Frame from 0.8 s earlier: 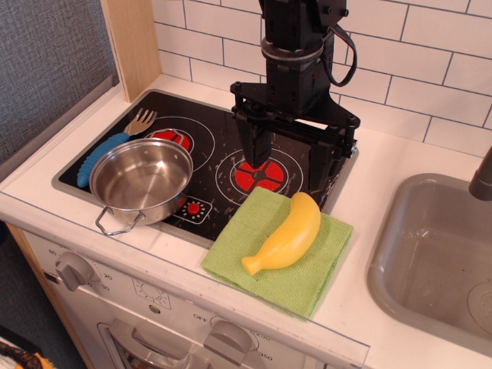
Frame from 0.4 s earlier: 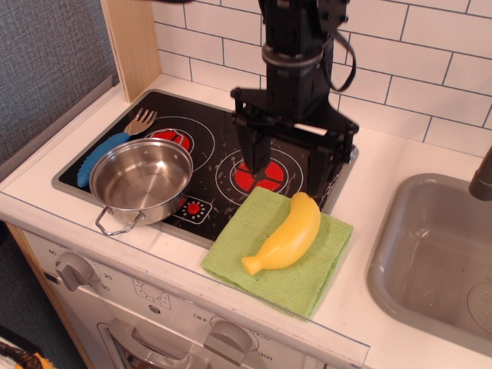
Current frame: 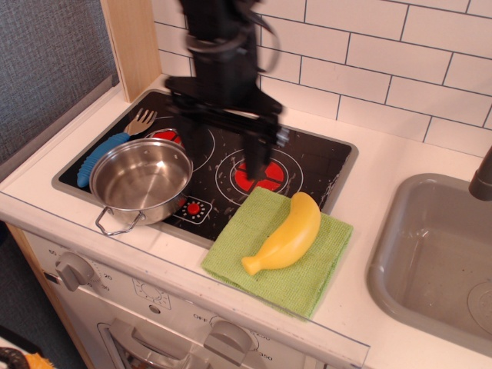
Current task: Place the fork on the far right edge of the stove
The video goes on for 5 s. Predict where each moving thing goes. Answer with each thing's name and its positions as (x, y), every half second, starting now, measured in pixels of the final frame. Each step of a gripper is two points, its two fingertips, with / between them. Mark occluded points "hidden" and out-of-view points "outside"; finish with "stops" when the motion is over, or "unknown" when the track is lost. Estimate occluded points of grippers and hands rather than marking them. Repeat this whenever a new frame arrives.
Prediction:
blue-handled fork: (114, 147) (114, 147) (114, 147) (113, 148) (110, 151) (108, 154) (134, 143) (203, 112) (272, 81) (311, 140) (301, 158)
steel pot: (142, 181) (142, 181) (142, 181) (142, 183) (143, 186) (143, 190) stops
black robot gripper: (195, 157)/(254, 178) (140, 145)/(194, 164) (84, 134)/(133, 150) (70, 133)/(112, 147) (83, 140)/(118, 150) (95, 147)/(124, 154) (130, 138)/(155, 144) (197, 108)/(223, 113) (264, 78)/(291, 83) (301, 136)/(328, 143) (291, 147)/(331, 155)

